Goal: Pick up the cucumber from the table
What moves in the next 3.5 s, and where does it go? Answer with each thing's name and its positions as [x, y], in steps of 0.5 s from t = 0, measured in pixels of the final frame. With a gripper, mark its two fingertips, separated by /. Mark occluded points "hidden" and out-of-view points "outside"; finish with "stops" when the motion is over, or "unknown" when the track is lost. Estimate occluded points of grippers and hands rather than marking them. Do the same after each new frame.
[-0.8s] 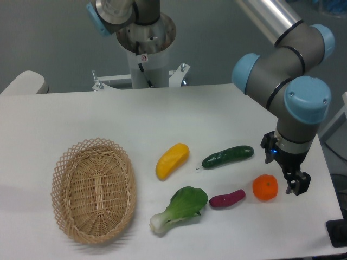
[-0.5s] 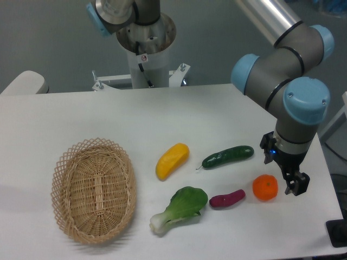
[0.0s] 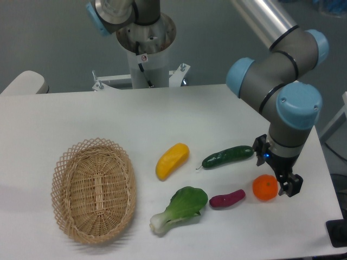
dark green cucumber: [228, 157] [228, 157] [228, 157] [228, 157] [228, 157] [231, 158] [237, 165] [235, 175]
gripper: [282, 192]/[262, 165] [268, 194]/[245, 171] [250, 179]/[232, 155] [238, 167]/[224, 144] [235, 168]/[221, 146] [232, 161]/[229, 156] [240, 160]/[240, 160] [233, 178]/[233, 178]

